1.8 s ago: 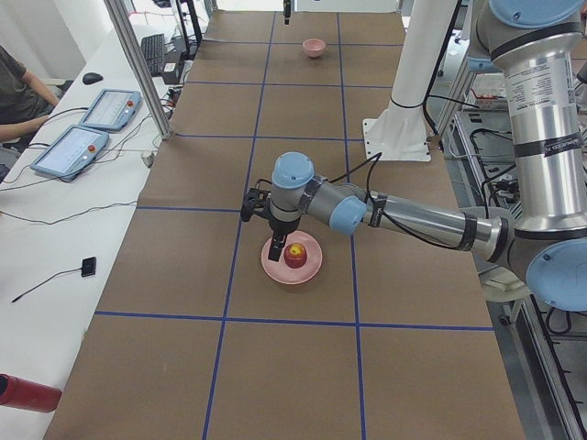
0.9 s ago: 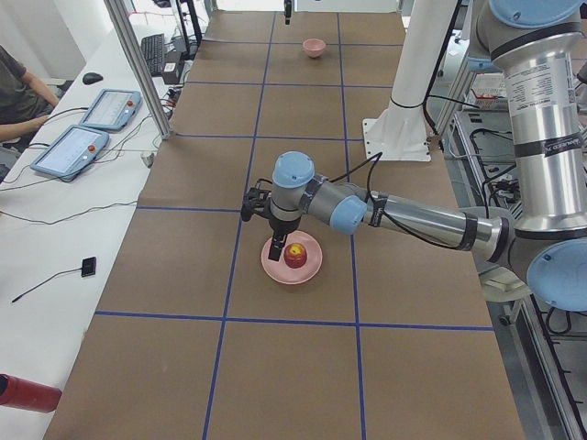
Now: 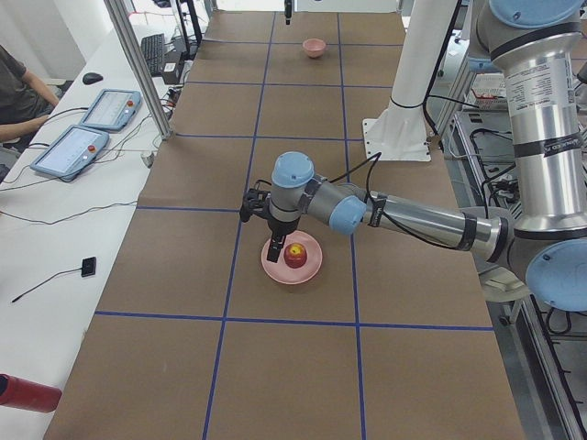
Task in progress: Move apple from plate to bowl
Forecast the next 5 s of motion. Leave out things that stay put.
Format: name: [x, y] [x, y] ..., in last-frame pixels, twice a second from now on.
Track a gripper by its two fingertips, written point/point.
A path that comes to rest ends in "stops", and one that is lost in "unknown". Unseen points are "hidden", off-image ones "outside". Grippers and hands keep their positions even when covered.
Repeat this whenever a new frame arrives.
small pink bowl: [314, 48] [314, 48] [314, 48] [314, 48] [313, 48] [313, 48] [301, 63] [282, 86] [263, 109] [259, 118] [259, 123]
robot's left gripper: [273, 260]/[282, 233] [273, 260]/[282, 234] [272, 261]/[281, 235] [272, 261]/[281, 235] [272, 260]/[281, 234] [272, 260]/[281, 234] [271, 259]/[281, 233] [270, 257]/[278, 231] [270, 251]/[277, 225] [271, 250]/[279, 224] [282, 247]/[286, 221]
robot's right gripper: [289, 26]/[288, 18] [297, 28]/[296, 20] [306, 35]/[305, 27] [312, 43]/[311, 36] [314, 46]/[314, 39] [314, 47]/[314, 45] [308, 47]/[308, 47] [278, 65]/[279, 65] [266, 103]/[267, 102] [265, 116]/[265, 116] [264, 119]/[265, 119]

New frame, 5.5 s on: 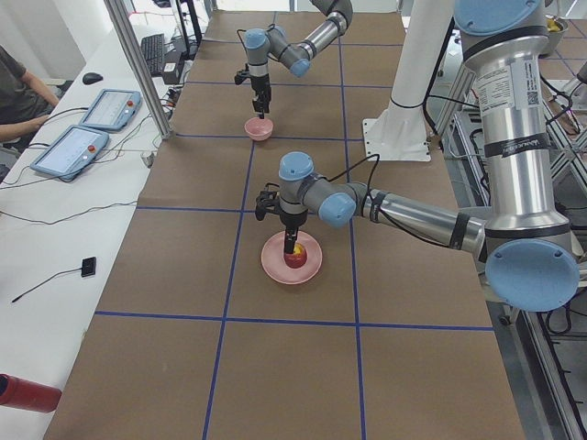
red and yellow apple: [295, 256] [295, 256] [295, 255] [296, 254] [296, 252] [288, 223] [269, 161] [255, 113] [257, 117] [260, 122] [259, 126]
robot's left gripper: [289, 253]/[294, 230] [289, 260]/[296, 238] [290, 264]/[297, 242] [290, 266]/[297, 245] [291, 259]/[297, 241] [279, 215]/[284, 198] [264, 144]/[265, 130] [253, 118]/[253, 106] [257, 124]/[257, 113] [260, 127]/[260, 116] [261, 128]/[261, 115]
robot's right gripper: [263, 120]/[267, 114] [262, 113]/[270, 105] [263, 111]/[270, 103] [262, 100]/[270, 92] [266, 61]/[273, 56] [281, 38]/[283, 32] [284, 35]/[286, 29] stops

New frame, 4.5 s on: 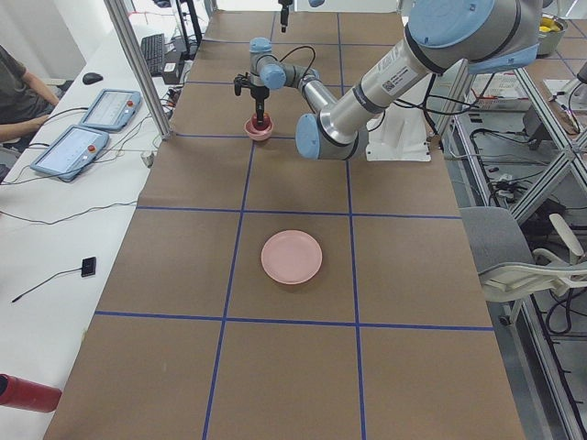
robot's left gripper: [260, 127]/[261, 116] [261, 128]/[261, 115] [266, 142]/[268, 126] [267, 187]/[276, 170] [263, 231]/[276, 210] [263, 235]/[277, 213] [263, 242]/[274, 219] [262, 250]/[270, 224] [261, 248]/[269, 222] stops
robot's right gripper: [284, 34]/[286, 28] [284, 34]/[286, 28] [283, 32]/[285, 27] [283, 27]/[284, 21] [285, 22]/[285, 15] stops

